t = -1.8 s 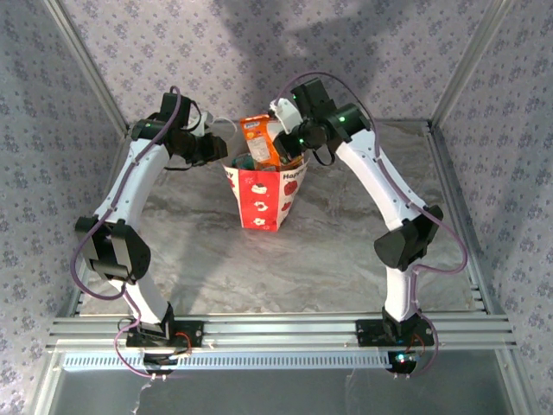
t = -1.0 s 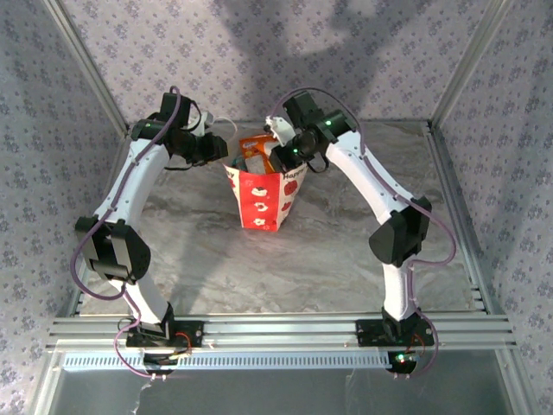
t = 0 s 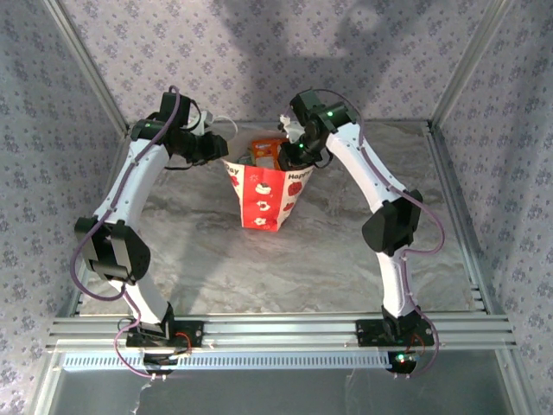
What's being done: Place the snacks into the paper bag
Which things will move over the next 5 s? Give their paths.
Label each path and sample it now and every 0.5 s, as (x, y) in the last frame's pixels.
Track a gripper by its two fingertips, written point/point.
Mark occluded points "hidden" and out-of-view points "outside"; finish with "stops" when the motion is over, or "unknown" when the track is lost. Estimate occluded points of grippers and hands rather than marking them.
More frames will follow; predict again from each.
orange snack packet: (270, 163) (272, 162) (274, 161) (273, 161) (275, 161) (276, 161) (275, 161) (274, 161) (276, 153) (286, 165) (293, 175)
red and white paper bag: (266, 177) (267, 177) (267, 177) (267, 177) (268, 177) (268, 177) (267, 177) (267, 177) (272, 170) (287, 178) (295, 186)
green snack packet: (250, 169) (250, 169) (250, 168) (250, 168) (250, 168) (250, 168) (249, 168) (249, 168) (253, 162) (266, 173) (273, 181)
robot's left gripper: (220, 156)/(226, 153) (220, 155)/(227, 152) (220, 155)/(227, 152) (220, 155)/(226, 153) (220, 155)/(226, 152) (220, 156)/(227, 153) (218, 156)/(225, 154) (216, 152)/(225, 149) (230, 132)/(231, 132) (253, 124)/(253, 124) (250, 153)/(250, 153)
robot's right gripper: (283, 169)/(288, 169) (295, 164)/(305, 162) (301, 162)/(310, 159) (300, 152)/(308, 149) (309, 145)/(323, 142) (321, 145)/(340, 145) (307, 145)/(323, 146) (310, 139)/(310, 139) (305, 132)/(305, 132) (314, 118)/(314, 118) (310, 154)/(311, 154)

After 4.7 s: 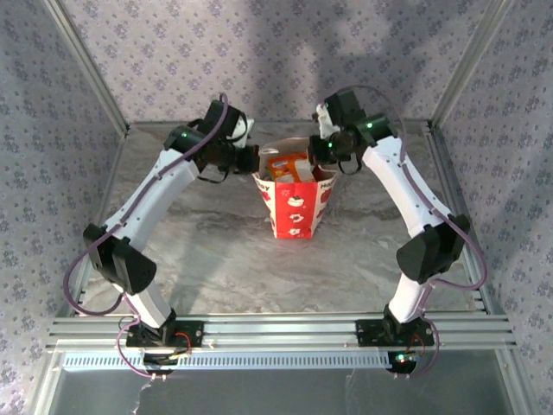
robot's left gripper: (256, 165)/(256, 165) (250, 146)/(250, 146) (246, 145)/(251, 145) (229, 144)/(240, 143) (192, 150)/(205, 149) (167, 170)/(202, 169) (161, 185)/(193, 185) (161, 190)/(192, 190) (159, 195)/(190, 195) (157, 203)/(187, 202) (156, 200)/(185, 197)
robot's right gripper: (311, 157)/(312, 157) (315, 148)/(315, 148) (313, 147)/(327, 146) (327, 150)/(349, 148) (355, 173)/(386, 172) (378, 191)/(413, 198) (385, 197)/(416, 205) (388, 197)/(419, 206) (388, 195)/(418, 203) (382, 200)/(411, 206) (372, 194)/(401, 197)

